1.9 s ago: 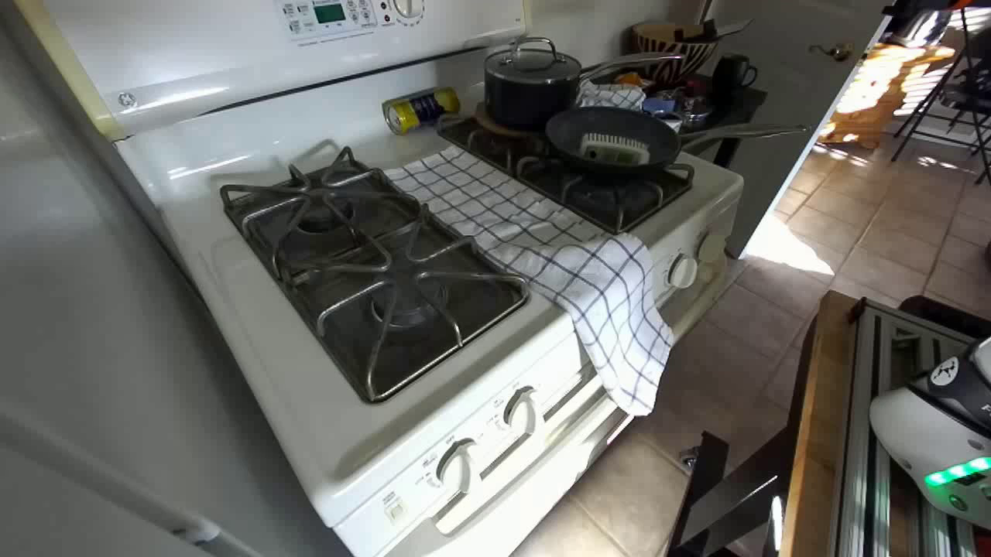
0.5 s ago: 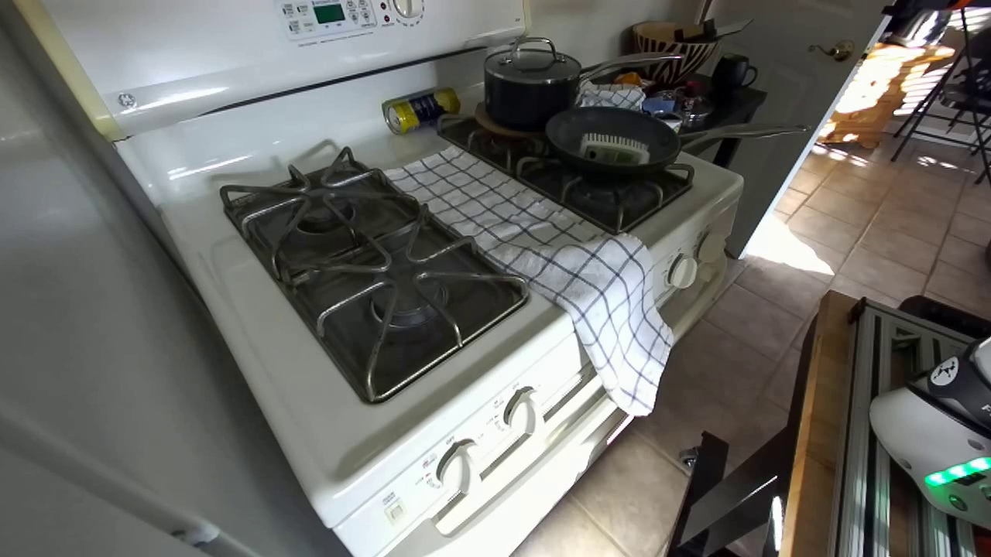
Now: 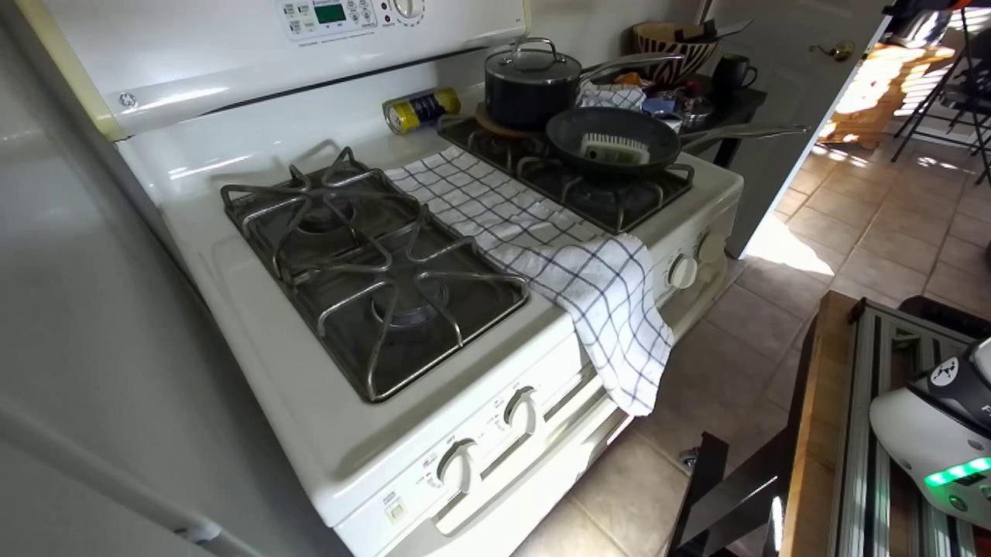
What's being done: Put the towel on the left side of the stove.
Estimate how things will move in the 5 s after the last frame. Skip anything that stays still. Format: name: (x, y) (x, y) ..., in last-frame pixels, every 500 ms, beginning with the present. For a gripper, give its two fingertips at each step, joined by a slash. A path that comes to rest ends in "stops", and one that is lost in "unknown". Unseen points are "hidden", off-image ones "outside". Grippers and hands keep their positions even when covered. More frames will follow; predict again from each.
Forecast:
black robot gripper: outside outside outside (517, 95)/(577, 134) (509, 133)/(571, 170) (508, 198)/(568, 232) (507, 204)/(562, 238) (506, 209)/(557, 243) (507, 215)/(552, 247) (513, 220)/(549, 246) (519, 225)/(546, 244)

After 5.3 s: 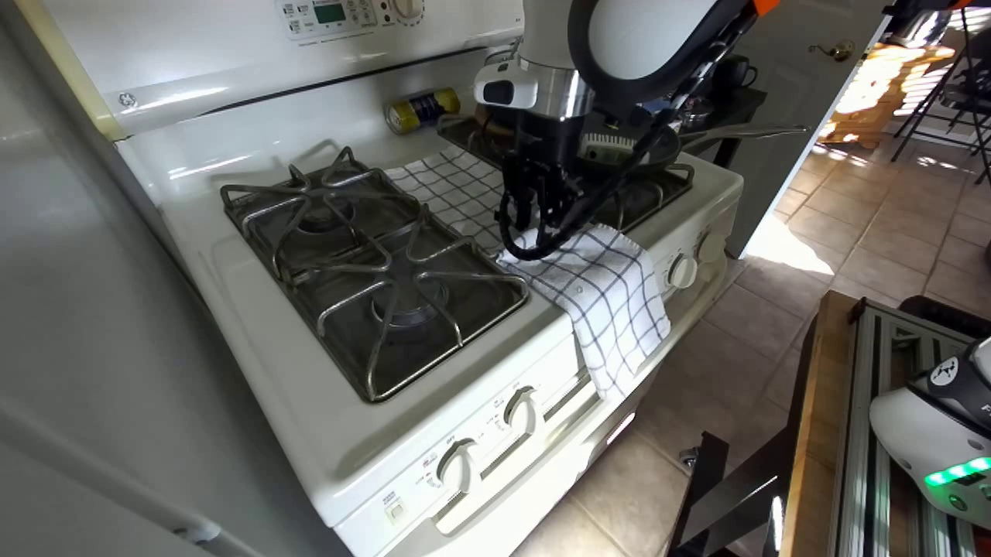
white checkered towel: (547, 254) (552, 242) (538, 196) (498, 119) (475, 87) (446, 64) (407, 29) (395, 33) (358, 43) (348, 64) (318, 68)
black robot gripper: (523, 229)/(543, 243) (538, 199)/(547, 205) (532, 114)/(541, 120) (517, 53)/(526, 59) outside outside outside outside outside outside outside

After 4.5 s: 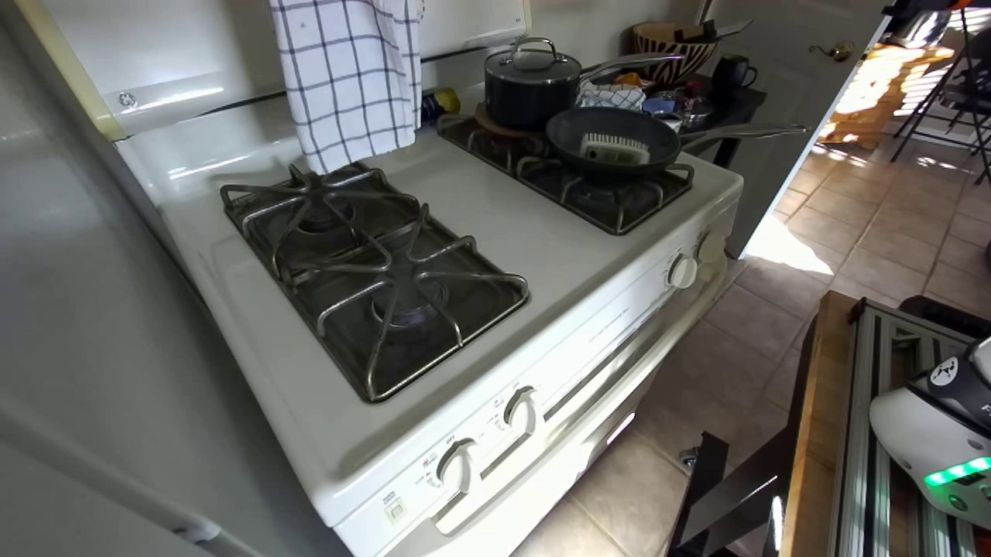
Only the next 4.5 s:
white checkered towel: (347, 65) (316, 68) (310, 85) (306, 103) (302, 121) (302, 131) (311, 184) (336, 213) (360, 234) (365, 240)
black robot gripper: outside outside outside outside (296, 40)/(300, 48) (291, 62)/(296, 69) (302, 154)/(309, 163) (321, 169)/(351, 190) (339, 160)/(390, 194) (334, 80)/(387, 118)

